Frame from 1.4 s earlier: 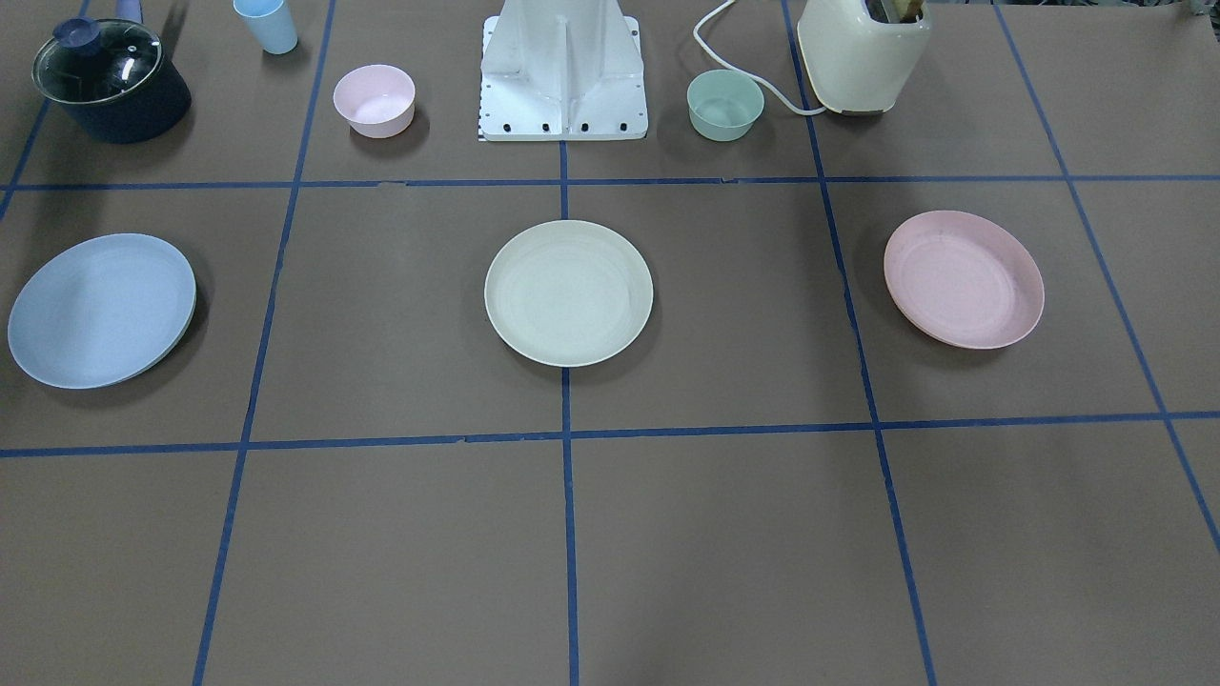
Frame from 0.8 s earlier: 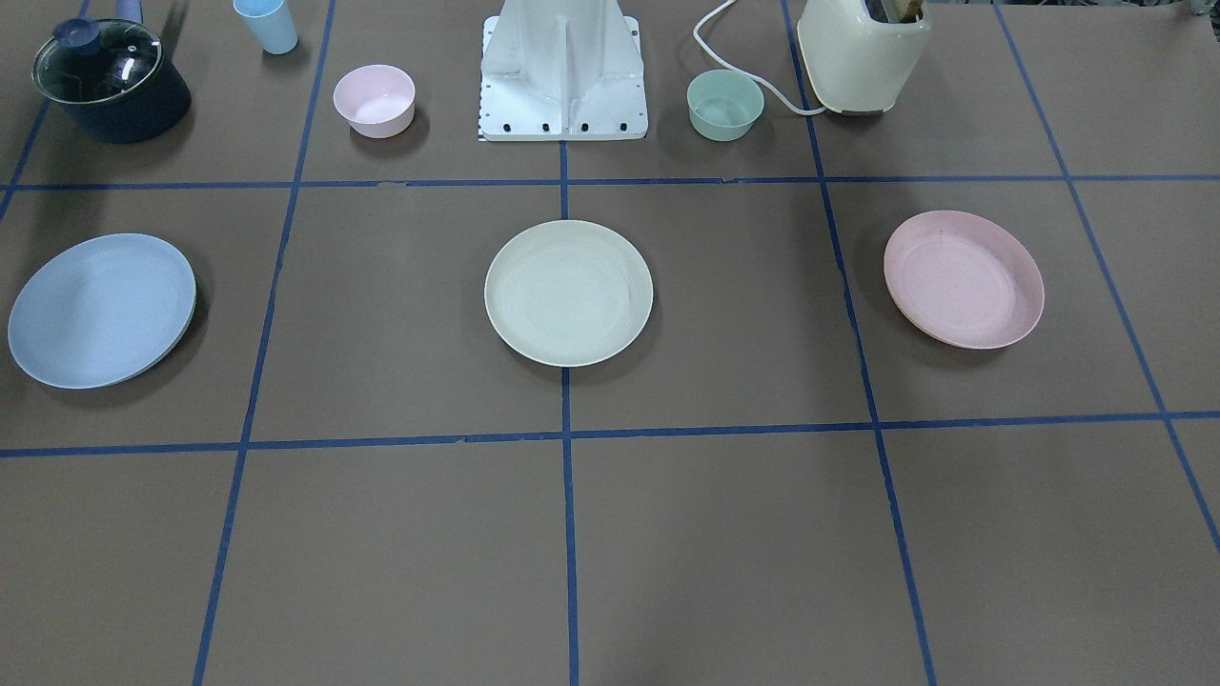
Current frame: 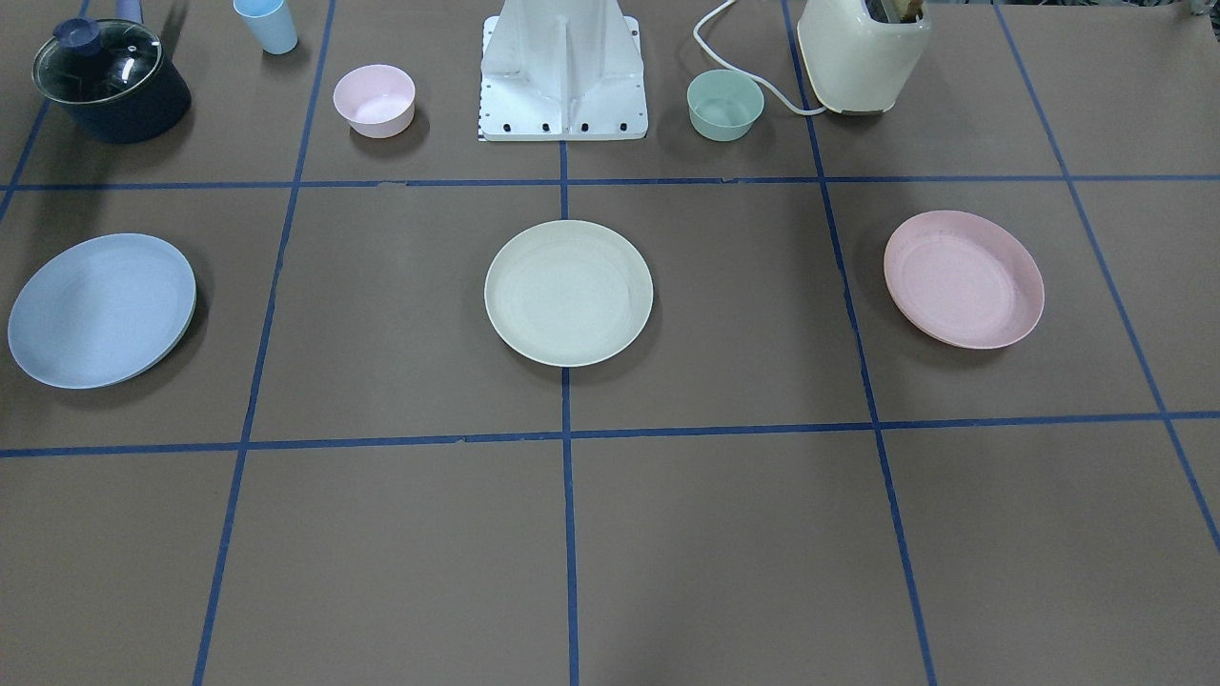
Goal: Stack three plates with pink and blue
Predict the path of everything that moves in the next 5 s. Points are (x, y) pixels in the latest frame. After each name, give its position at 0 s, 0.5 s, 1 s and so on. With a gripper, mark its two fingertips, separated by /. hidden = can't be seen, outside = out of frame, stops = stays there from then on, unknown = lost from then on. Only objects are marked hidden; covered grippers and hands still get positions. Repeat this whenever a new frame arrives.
pink plate: (963, 278) (963, 278) (963, 278) (963, 278) (963, 278) (963, 278) (963, 278) (963, 278) (951, 277) (933, 276) (909, 273)
robot's left gripper: outside outside outside/(1208, 225) (1174, 257)/(1108, 236) (1124, 275)/(1064, 251) (1092, 299)/(1035, 275) (1067, 308)/(1013, 283) (1051, 316)/(1001, 292) (1036, 313)/(1004, 298) (1019, 306)/(1015, 305) (984, 291)/(981, 289)

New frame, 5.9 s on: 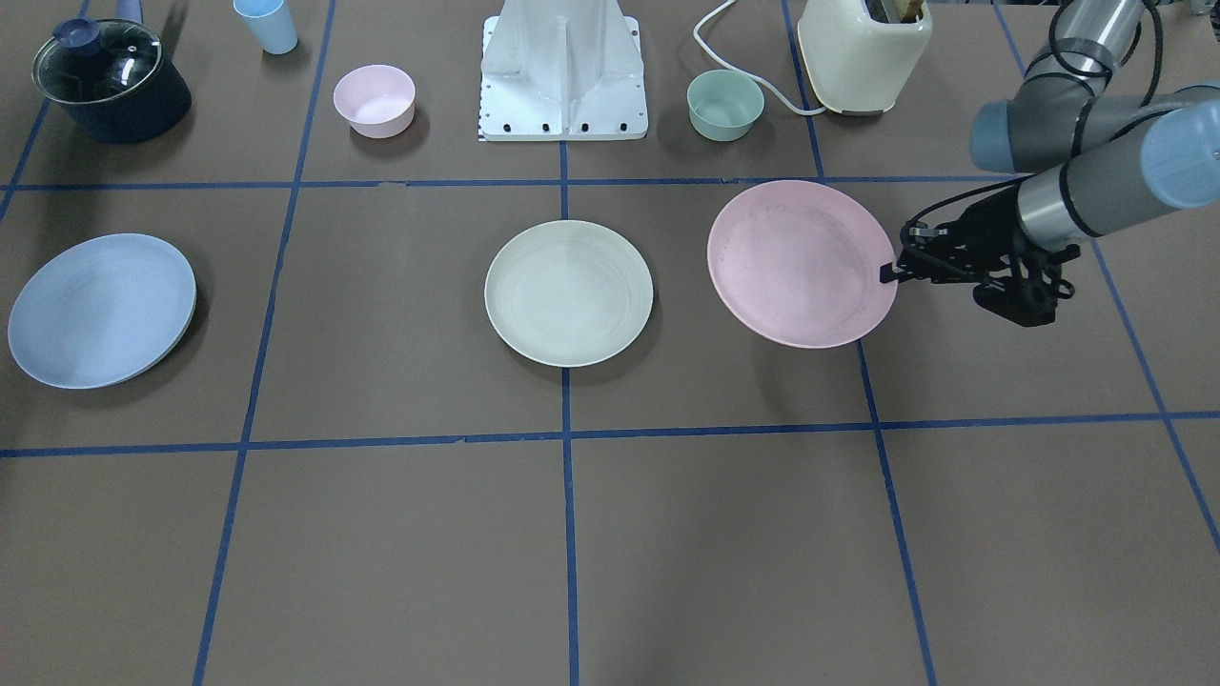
pink plate: (801, 263) (682, 255) (596, 251) (582, 254) (568, 258) (564, 270) (563, 278) (564, 283) stops
robot's left gripper: (844, 276)/(841, 275) (717, 260)/(714, 259) (667, 257)/(664, 256) (650, 260)/(647, 258) (645, 272)/(642, 271) (639, 284)/(637, 282) (636, 282)/(632, 281) (659, 293)/(620, 280) (699, 313)/(660, 300) (755, 322)/(716, 307) (760, 322)/(720, 305)
robot's right gripper: outside outside outside outside outside outside outside outside outside (5, 276)/outside (23, 308)/outside

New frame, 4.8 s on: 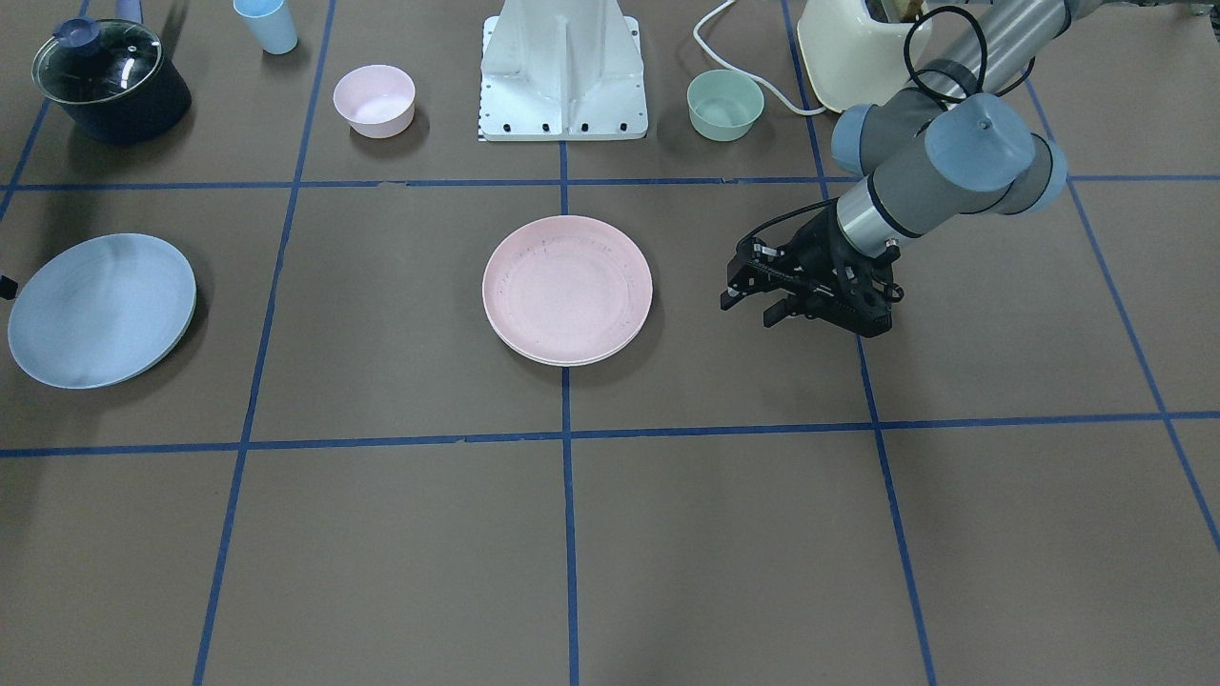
blue plate: (101, 311) (101, 311) (101, 311) (101, 311) (103, 312) (104, 312) (141, 323) (211, 341) (345, 349) (446, 335) (501, 308)
robot's left gripper: (760, 323)/(720, 306) (758, 319)/(718, 302) (759, 317)/(718, 300) (760, 317)/(720, 300) (764, 317)/(723, 300) (764, 317)/(724, 301) (765, 318)/(724, 301) (766, 318)/(725, 301) (773, 318)/(732, 301) (801, 328)/(760, 311) (809, 331)/(768, 313)
robot's right gripper: (16, 293)/outside (32, 313)/outside (46, 311)/outside (52, 311)/(3, 320) (37, 318)/(28, 319) (37, 317)/(31, 318) (50, 315)/(46, 315) (111, 329)/(108, 330) (300, 343)/(297, 343) (448, 316)/(445, 316) (482, 292)/(479, 293)

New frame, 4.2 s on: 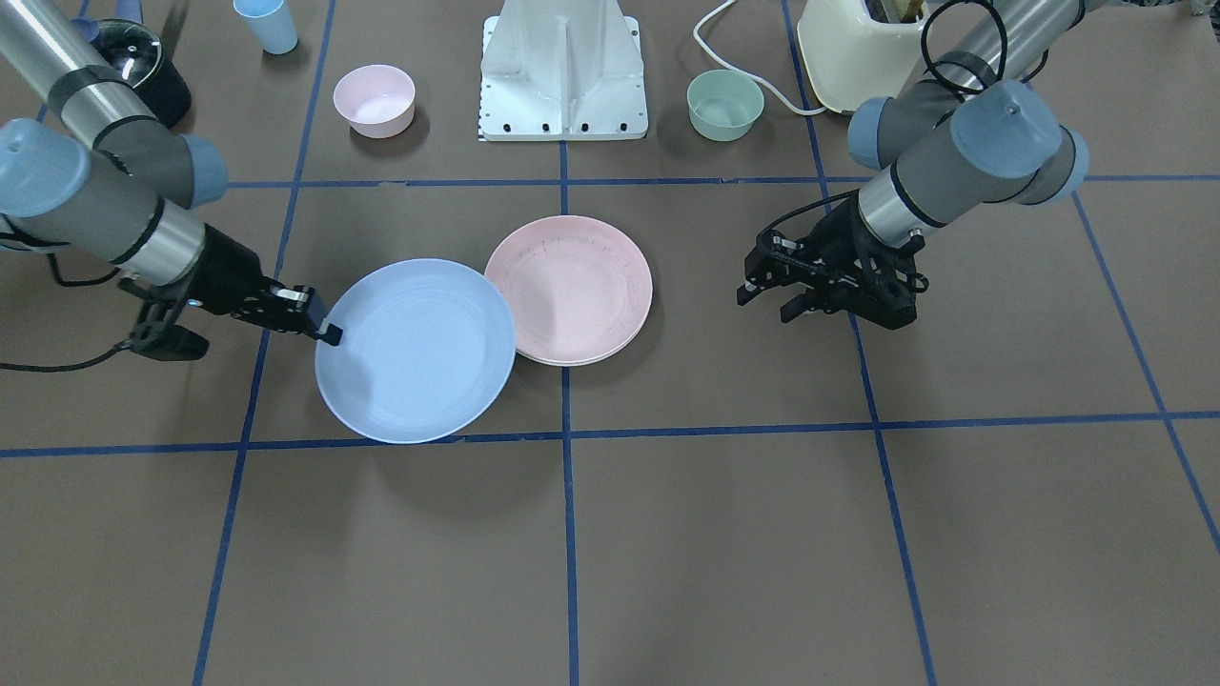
blue plate: (416, 351) (470, 323) (524, 296) (568, 274) (570, 271) (569, 278) (568, 285) stops
robot's left gripper: (784, 320)/(743, 304) (808, 330)/(766, 313) (809, 330)/(768, 313) (810, 329)/(768, 311) (812, 331)/(770, 313) (812, 331)/(769, 313) (812, 331)/(769, 313) (828, 334)/(785, 316) (911, 344)/(867, 322) (1059, 344)/(1011, 318) (1210, 345)/(1153, 320)
robot's right gripper: (380, 332)/(377, 333) (471, 304)/(468, 304) (488, 283)/(484, 283) (496, 264)/(492, 264) (497, 263)/(494, 263) (494, 266)/(491, 266) (511, 262)/(483, 264) (485, 262)/(433, 265) (376, 283)/(321, 287) (195, 285)/(134, 297) (59, 270)/outside

